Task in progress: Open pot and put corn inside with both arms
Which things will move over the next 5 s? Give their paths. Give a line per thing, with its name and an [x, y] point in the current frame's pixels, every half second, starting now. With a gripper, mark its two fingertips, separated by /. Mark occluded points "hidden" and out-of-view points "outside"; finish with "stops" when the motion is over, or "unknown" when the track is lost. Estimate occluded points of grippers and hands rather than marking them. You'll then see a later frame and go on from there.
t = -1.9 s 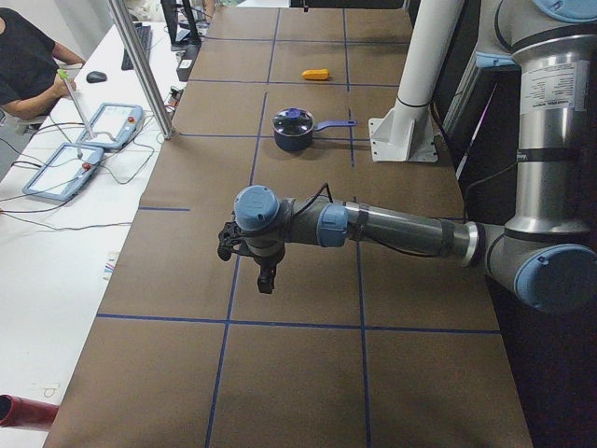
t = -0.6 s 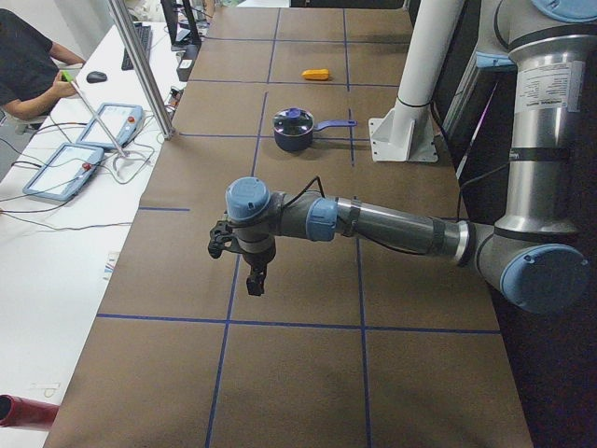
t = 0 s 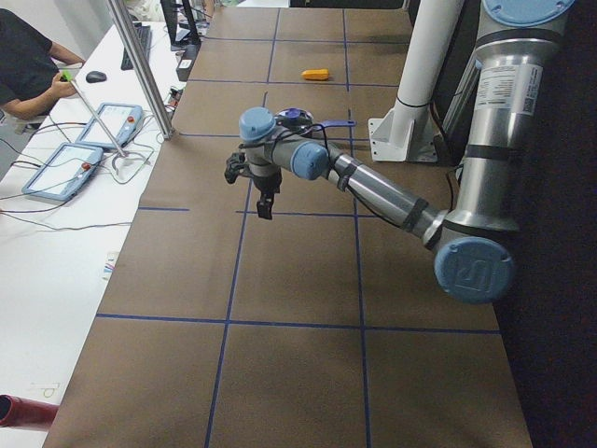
glass pot lid with blue knob: [293, 120] [293, 120] [293, 120] [293, 120] [293, 120] [292, 119] [292, 122] [292, 131] [292, 141] [293, 179] [294, 186]
robot's left gripper: [270, 217]/[277, 192] [295, 143]/[296, 124] [306, 120]/[307, 105] [300, 118]/[300, 104] [296, 121]/[297, 108] [293, 123]/[294, 110] [292, 116]/[293, 106] [291, 132]/[293, 121] [292, 167]/[295, 156] [292, 184]/[295, 173] [294, 186]/[298, 170]

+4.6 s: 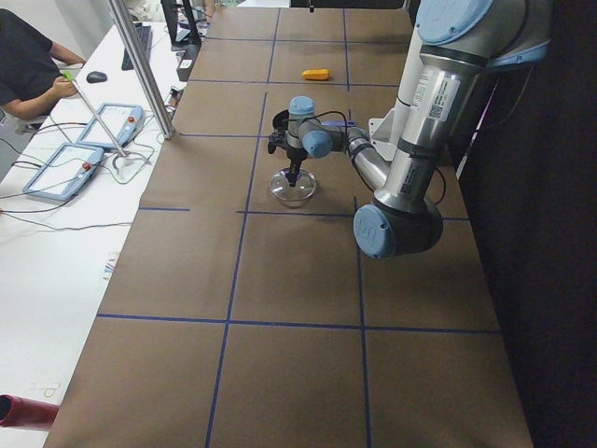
yellow corn cob: [315, 75] [315, 75] [315, 75] [315, 75] [315, 75] [313, 76] [310, 80] [304, 95] hidden hidden hidden
robot's left gripper: [292, 186]/[295, 175] [294, 185]/[298, 169] [293, 197]/[297, 178] [283, 213]/[289, 194] [281, 215]/[288, 196] [281, 216]/[288, 197] [276, 215]/[284, 194] [271, 218]/[279, 196] [271, 220]/[279, 197] [271, 223]/[279, 200] [262, 246]/[273, 223]
robot's right gripper: [310, 12]/[308, 6] [310, 15]/[308, 10] [308, 34]/[308, 28] [310, 62]/[312, 56] [313, 74]/[316, 67] [315, 77]/[317, 72] [311, 82]/[312, 79] [302, 97]/[304, 94] [301, 111]/[304, 108] [298, 114]/[302, 110] [293, 88]/[301, 82]

